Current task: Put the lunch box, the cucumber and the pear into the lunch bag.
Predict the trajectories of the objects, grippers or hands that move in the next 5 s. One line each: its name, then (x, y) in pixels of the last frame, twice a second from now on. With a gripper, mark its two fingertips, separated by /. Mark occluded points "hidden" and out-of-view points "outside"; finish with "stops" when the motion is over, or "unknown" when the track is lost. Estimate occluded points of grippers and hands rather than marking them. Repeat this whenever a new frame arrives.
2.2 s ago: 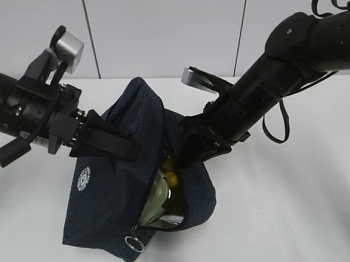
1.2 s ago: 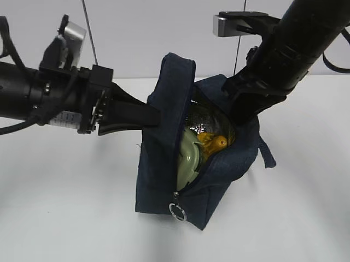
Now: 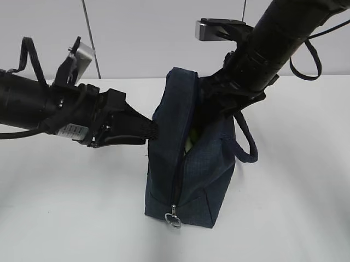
robot's left gripper: (148, 136)/(156, 131) (145, 146)/(157, 140) (156, 152)/(164, 151) (157, 149)/(163, 149) (159, 148)/(159, 148) (153, 146)/(161, 146) (152, 141)/(164, 141) (153, 142)/(164, 142) (166, 146)/(179, 149) (163, 154)/(175, 156) (170, 159)/(173, 159)
robot's right gripper: (205, 119)/(223, 114) (212, 88)/(234, 82) (234, 75)/(253, 71) (245, 174)/(254, 158) (221, 200)/(232, 184) (220, 206)/(230, 189) (221, 216)/(229, 197) (221, 217)/(229, 199) (221, 217)/(229, 199) (221, 217)/(229, 199) (238, 234)/(245, 210)

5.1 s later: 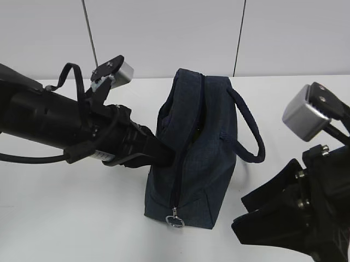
dark blue lunch bag: (192, 150) (194, 150) (197, 147) (200, 146) (202, 144) (205, 142) (204, 141) (199, 141) (193, 142) (191, 141) (190, 141)
pale green lunch box: hidden hidden (192, 159) (193, 159) (195, 157) (196, 154) (195, 153) (192, 153) (189, 154) (188, 154) hidden
yellow pear: hidden hidden (212, 138) (214, 139) (218, 141) (220, 141) (218, 140) (214, 138) (208, 136) (206, 136) (205, 135)
robot's left gripper: (170, 158)/(173, 159) (172, 157)/(173, 157) (177, 149)/(177, 149) (179, 145)/(180, 145) (182, 142)/(182, 142) (184, 138)/(184, 138) (184, 138)/(184, 138) (187, 149)/(187, 149) (180, 146)/(180, 146) (182, 141)/(182, 141) (183, 143)/(183, 143)
robot's right gripper: (239, 232)/(246, 209) (227, 227)/(234, 206) (206, 222)/(214, 203) (200, 227)/(210, 212) (200, 222)/(210, 209) (194, 217)/(205, 206) (189, 211)/(201, 201) (184, 202)/(194, 192) (189, 208)/(197, 197) (192, 217)/(198, 203) (184, 214)/(192, 198)

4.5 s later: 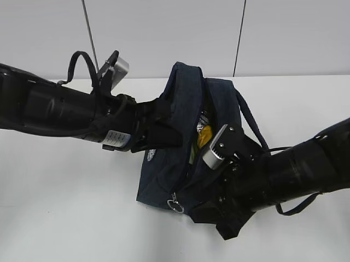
robot's right gripper: (193, 216)/(199, 202) (184, 214)/(192, 198) (190, 210)/(198, 195) (191, 188)/(198, 172) (185, 213)/(192, 196) (187, 219)/(196, 199) (182, 218)/(191, 198) (177, 210)/(185, 194) (171, 208)/(176, 198) (174, 207)/(175, 206) (182, 203)/(182, 202)

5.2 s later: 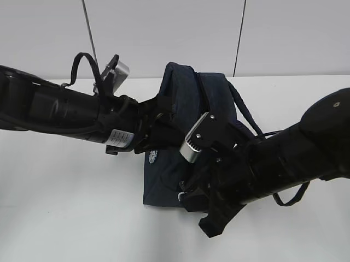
dark blue lunch bag: (190, 138) (190, 142) (190, 146) (190, 148) (190, 148) (190, 148) (188, 148) (186, 148) stops
robot's left gripper: (184, 141)/(184, 141) (186, 143)/(186, 143) (187, 145)/(187, 145) (187, 146)/(187, 146) (177, 144)/(180, 142) (170, 155)/(179, 147) (167, 158)/(177, 151) (166, 159)/(176, 152) (167, 157)/(170, 155) (167, 158)/(167, 158) (166, 163)/(166, 163)
robot's right gripper: (186, 202)/(186, 201) (199, 209)/(199, 209) (211, 204)/(212, 204) (211, 187)/(211, 187) (203, 154)/(203, 154) (197, 127)/(197, 127) (194, 110)/(195, 110) (172, 110)/(172, 110) (192, 104)/(192, 104) (176, 92)/(177, 92) (183, 79)/(183, 79)

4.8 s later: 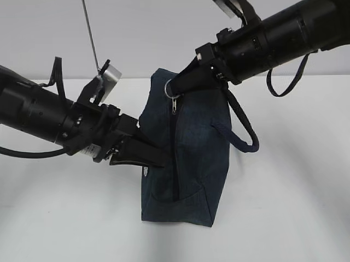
dark blue lunch bag: (185, 149) (185, 153) (184, 156) (184, 160) (184, 162) (187, 163) (186, 163) (186, 163) (186, 164) (185, 165) (185, 167)
robot's left gripper: (165, 162)/(165, 162) (166, 163)/(166, 163) (161, 178)/(161, 178) (160, 181)/(160, 181) (159, 185)/(159, 185) (155, 176)/(165, 171) (141, 121)/(154, 112) (147, 84)/(161, 74) (160, 90)/(174, 81) (171, 97)/(171, 96) (172, 101)/(173, 100)
robot's right gripper: (178, 84)/(178, 84) (182, 75)/(182, 75) (188, 51)/(188, 51) (188, 57)/(188, 57) (192, 69)/(192, 69) (191, 70)/(191, 70) (191, 70)/(191, 71) (191, 71)/(191, 71) (191, 71)/(191, 71) (191, 71)/(191, 71) (195, 77)/(195, 77)

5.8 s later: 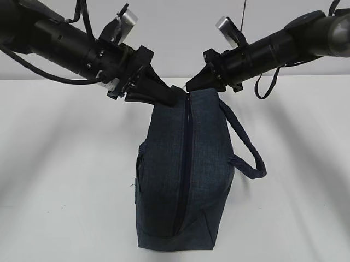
dark blue lunch bag: (185, 169) (184, 165) (184, 160) (183, 156) stops
robot's left gripper: (174, 102)/(175, 101) (176, 92)/(176, 92) (172, 87)/(172, 87) (168, 80)/(172, 76) (147, 66)/(158, 56) (79, 51)/(94, 50) (10, 45)/(30, 47) outside outside outside outside
robot's right gripper: (193, 86)/(193, 86) (194, 94)/(195, 94) (193, 97)/(193, 97) (195, 70)/(204, 74) (234, 46)/(248, 45) (247, 4)/(263, 5) outside outside stops

